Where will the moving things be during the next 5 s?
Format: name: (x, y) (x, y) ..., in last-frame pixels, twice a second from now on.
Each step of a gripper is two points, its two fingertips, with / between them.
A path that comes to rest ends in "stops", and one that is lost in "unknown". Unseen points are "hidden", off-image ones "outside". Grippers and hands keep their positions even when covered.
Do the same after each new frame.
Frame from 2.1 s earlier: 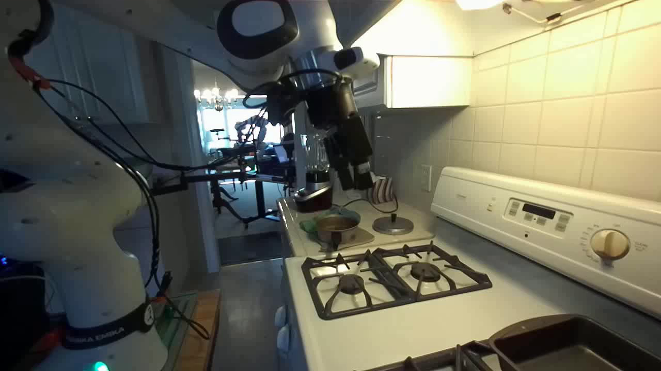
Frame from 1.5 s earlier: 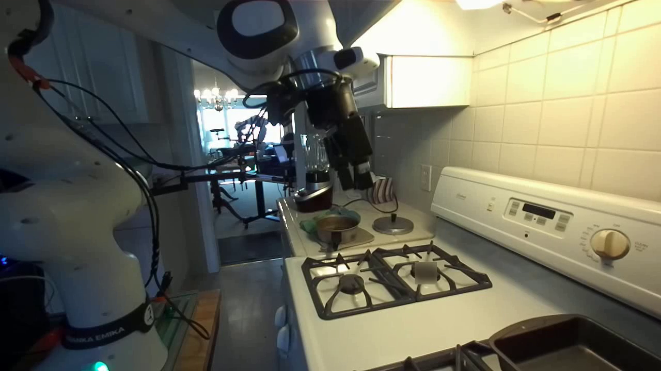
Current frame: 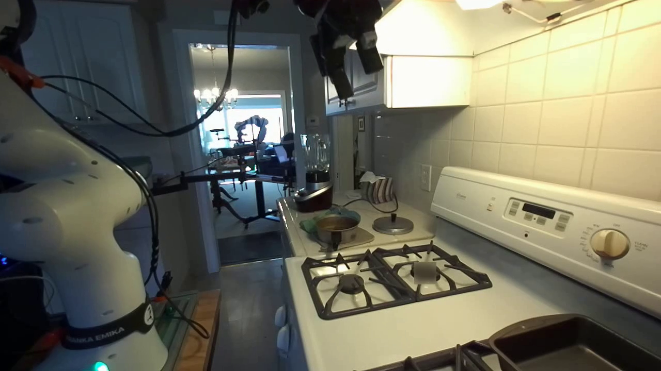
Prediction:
black robot gripper: (346, 97)/(374, 71) (337, 47)/(356, 14) (350, 23)/(366, 0) outside outside outside outside outside outside outside outside

